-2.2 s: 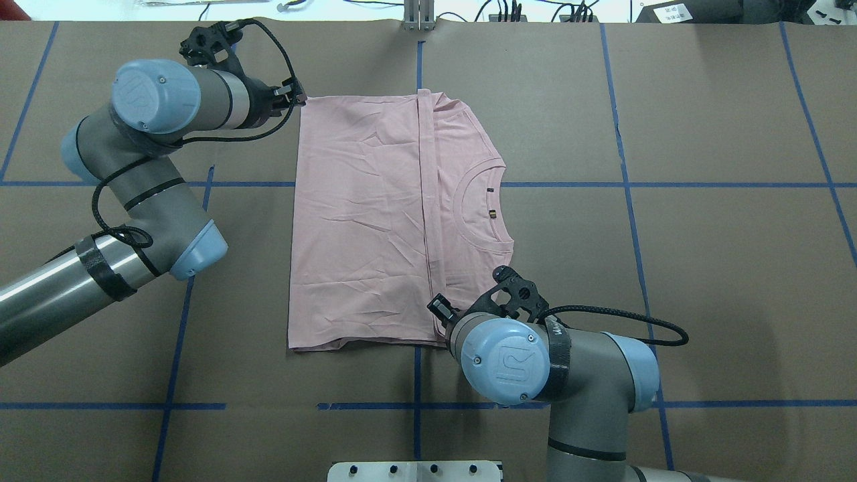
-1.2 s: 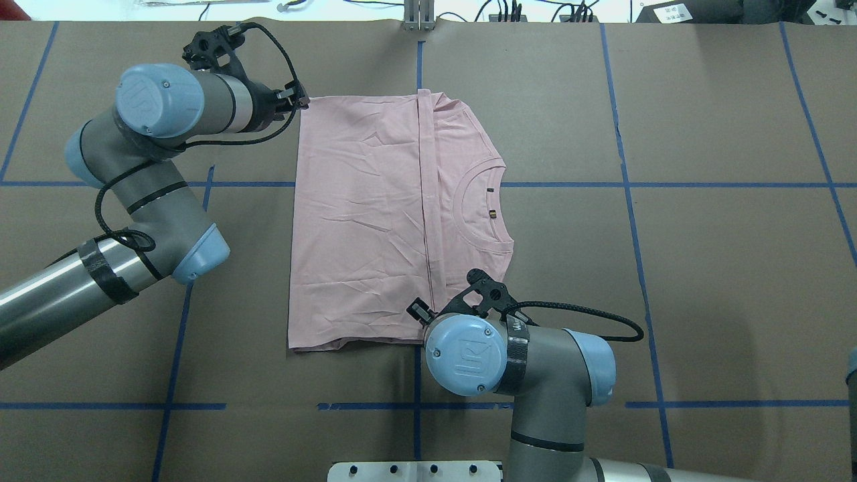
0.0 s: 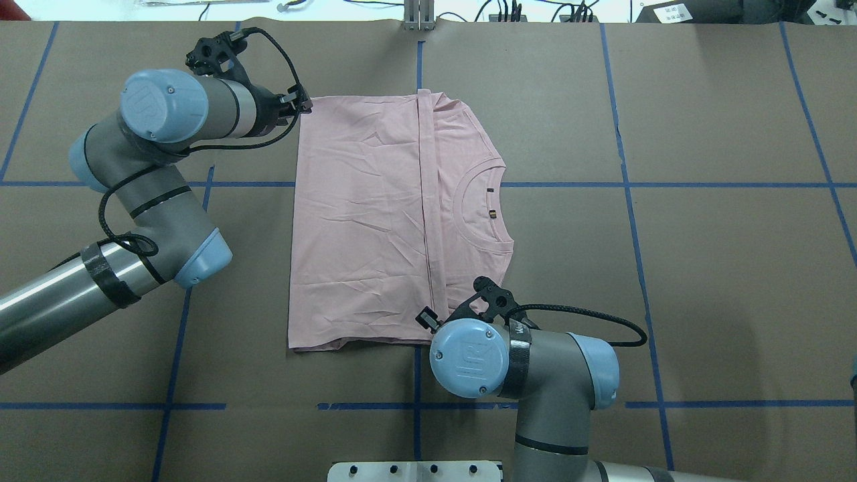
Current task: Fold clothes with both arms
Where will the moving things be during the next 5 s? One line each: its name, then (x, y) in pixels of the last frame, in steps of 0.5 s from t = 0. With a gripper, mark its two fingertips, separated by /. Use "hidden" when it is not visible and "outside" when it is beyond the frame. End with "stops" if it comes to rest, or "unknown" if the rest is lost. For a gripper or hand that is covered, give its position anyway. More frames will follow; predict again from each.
pink T-shirt: (394, 222) (394, 222) (394, 222) (395, 224) (398, 228) (399, 229) (399, 229) (400, 230) (403, 238) (414, 262) (424, 287)
robot's left gripper: (286, 119)/(308, 108) (284, 120)/(306, 109) (280, 123)/(302, 112) (286, 129)/(308, 117) (303, 225)/(328, 208) (299, 315)/(327, 294) (288, 349)/(315, 327) (287, 368)/(315, 346) (301, 364)/(308, 359) (308, 360)/(308, 360) (319, 404)/(320, 404)
robot's right gripper: (439, 331)/(462, 353) (435, 333)/(454, 351) (445, 338)/(446, 339) (449, 338)/(450, 339) (451, 344)/(453, 345) (452, 344)/(453, 345) (455, 345)/(456, 346) (455, 345)/(456, 346) (455, 345)/(457, 346) (459, 349)/(460, 350) (481, 414)/(482, 415)

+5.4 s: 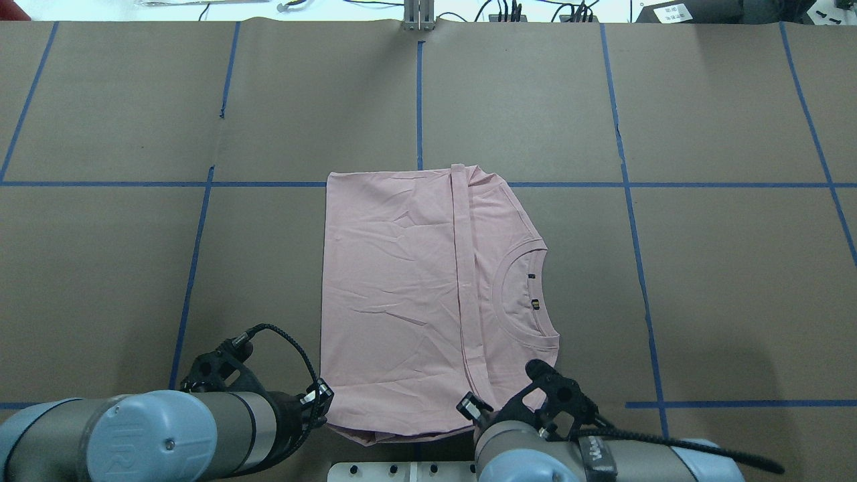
pink T-shirt: (431, 305) (431, 265) (429, 248) (425, 241) (421, 229) (419, 222) (418, 216) stops
robot's left gripper: (323, 417)/(323, 417) (329, 305)/(329, 305) (326, 220)/(326, 219) (322, 190)/(323, 190) (325, 170)/(325, 169) (325, 154)/(325, 154) (329, 146)/(330, 146) (304, 126)/(322, 114) (269, 110)/(297, 94) (155, 73)/(191, 71) outside/(30, 73)
robot's right gripper: (494, 422)/(495, 423) (492, 292)/(493, 293) (476, 203)/(478, 204) (467, 185)/(468, 186) (466, 166)/(467, 167) (471, 159)/(473, 160) (475, 155)/(478, 157) (474, 119)/(504, 140) (507, 101)/(549, 123) (613, 92)/(661, 103) (775, 64)/(825, 68)

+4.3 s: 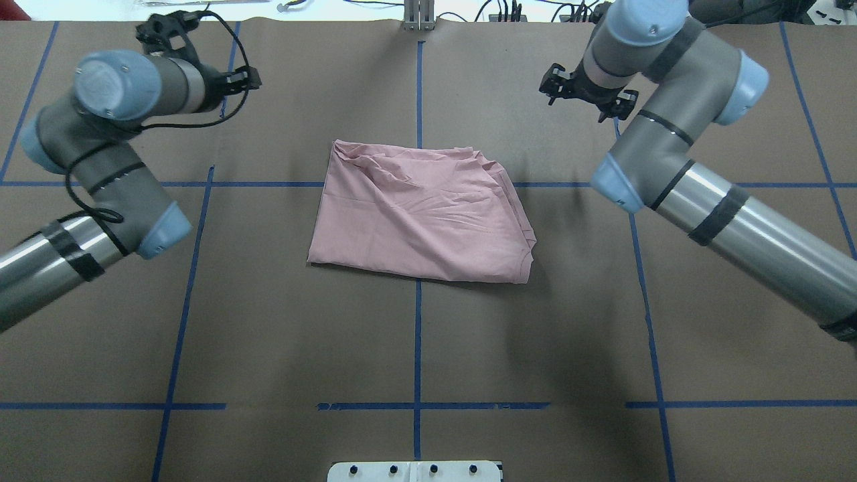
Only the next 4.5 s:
robot's left gripper: (223, 94)/(254, 83) (64, 60)/(108, 69) outside outside outside outside outside outside outside outside
robot's right gripper: (553, 101)/(598, 117) (701, 70)/(751, 76) (843, 99)/outside outside outside outside outside outside outside outside

